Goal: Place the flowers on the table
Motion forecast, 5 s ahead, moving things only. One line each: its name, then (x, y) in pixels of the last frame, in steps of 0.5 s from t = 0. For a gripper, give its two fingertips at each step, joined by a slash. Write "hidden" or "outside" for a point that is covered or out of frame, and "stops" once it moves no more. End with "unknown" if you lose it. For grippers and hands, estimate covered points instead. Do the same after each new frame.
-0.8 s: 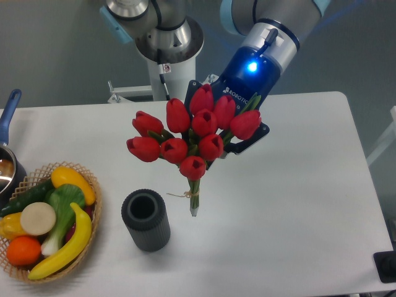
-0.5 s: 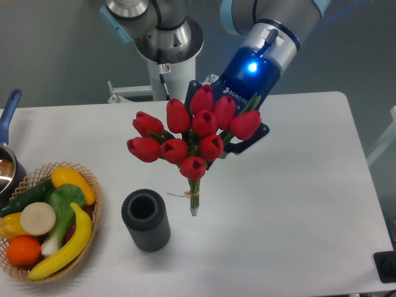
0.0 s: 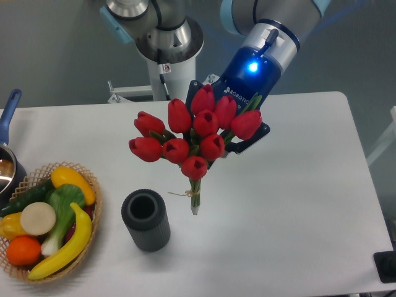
red tulip bouquet: (196, 139) (196, 139) (199, 142) (225, 152) (237, 163) (235, 173) (230, 184) (225, 196) (225, 205) (226, 214) (225, 213)
gripper: (208, 168)/(183, 152) (209, 168)/(184, 152) (208, 170)/(184, 154) (242, 173)/(217, 162) (263, 169)/(241, 164) (259, 171)/(240, 166) (246, 186)/(229, 179) (243, 194)/(228, 185) (236, 202)/(223, 192) (250, 207)/(222, 188) (272, 189)/(237, 173)

